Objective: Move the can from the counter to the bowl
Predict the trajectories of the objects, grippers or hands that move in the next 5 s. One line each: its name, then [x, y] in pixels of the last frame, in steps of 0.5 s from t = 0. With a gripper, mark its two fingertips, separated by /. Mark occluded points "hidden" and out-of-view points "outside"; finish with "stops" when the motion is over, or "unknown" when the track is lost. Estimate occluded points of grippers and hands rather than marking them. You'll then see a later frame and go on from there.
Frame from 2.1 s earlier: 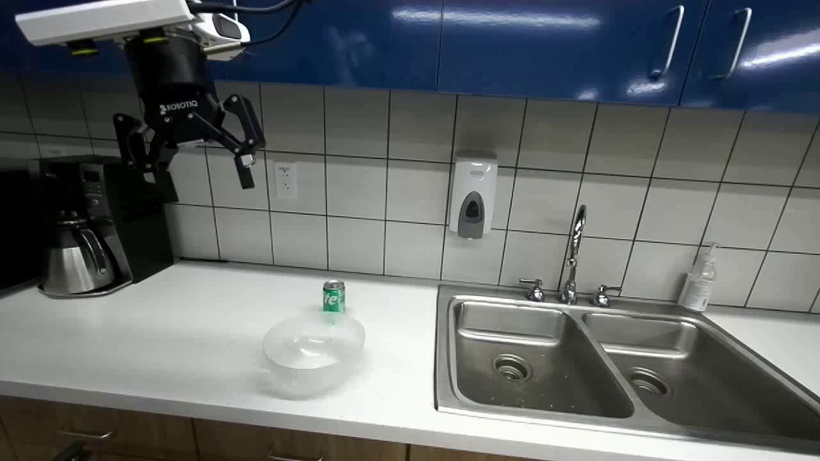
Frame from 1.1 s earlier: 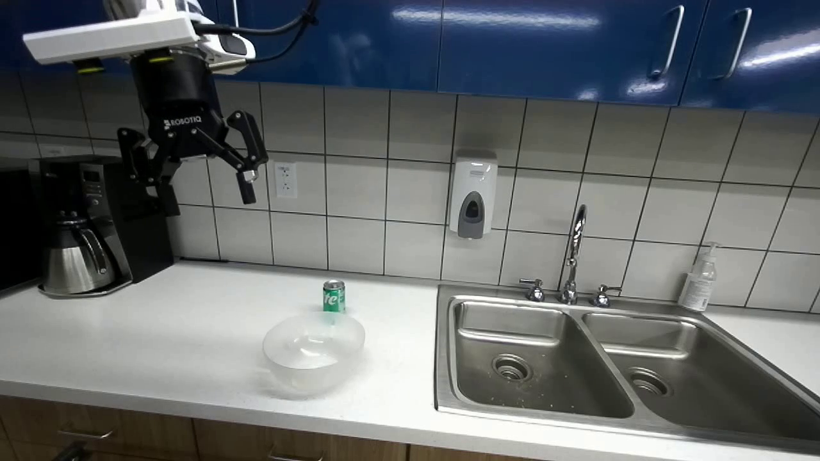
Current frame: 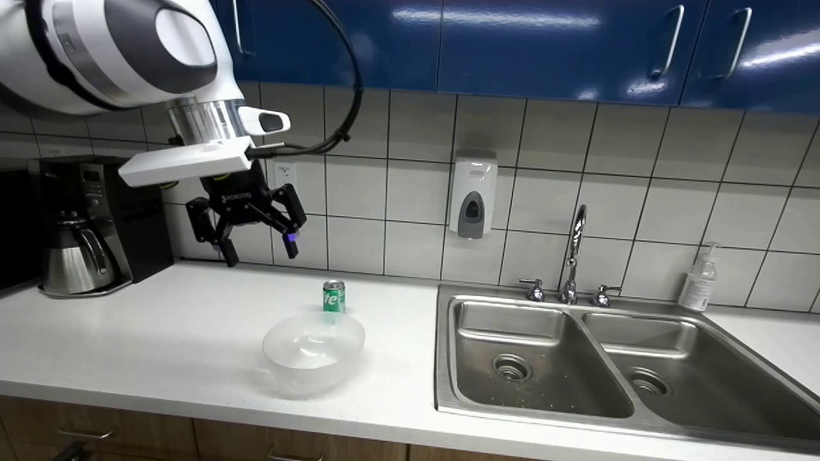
gripper: [292, 254]/[236, 264] [310, 286]/[258, 292] [323, 289]/[276, 294] [331, 286]/[289, 290] [335, 291]/[297, 292] [344, 292]/[309, 293] [346, 293]/[312, 293] [344, 299]/[311, 297] [349, 304]/[317, 303] [351, 300]/[321, 299] [347, 301]/[327, 300]

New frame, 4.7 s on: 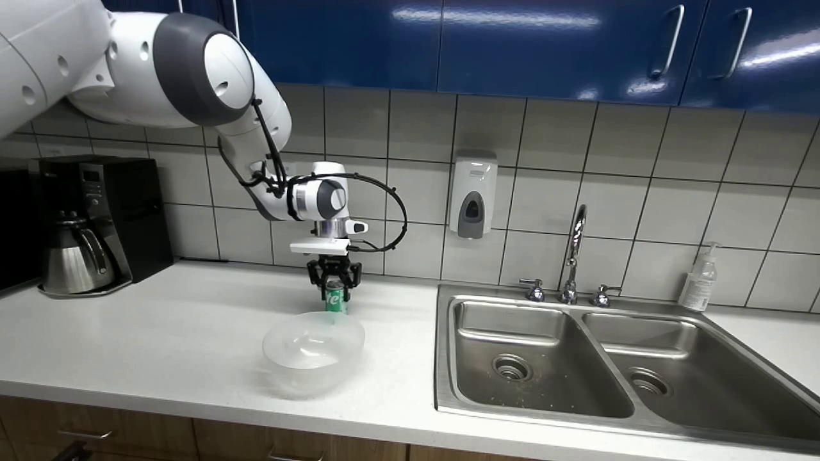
green soda can: [336, 301] [336, 299] [336, 293] [328, 279] [311, 273] [299, 276] [301, 291] [303, 307] [307, 317] [312, 325] [314, 334]
gripper: [347, 301]/[326, 300] [348, 301]/[327, 300] [350, 291]/[328, 291] [341, 278]/[318, 277] [323, 270]/[298, 270] [313, 273]/[284, 273] [317, 293]/[287, 293] [320, 305]/[290, 307] [320, 322]/[290, 323] [329, 332]/[299, 332] [329, 333]/[301, 332]

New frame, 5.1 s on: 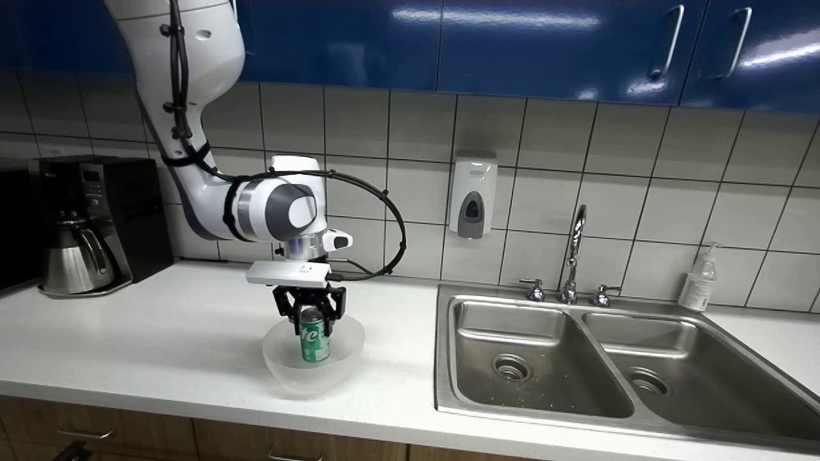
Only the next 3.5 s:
gripper: [328, 334]/[301, 334] [328, 345]/[301, 345] [333, 341]/[300, 341] [340, 323]/[301, 323] [342, 299]/[301, 300] [332, 286]/[290, 287] [309, 270]/[263, 272] [288, 251]/[235, 254]

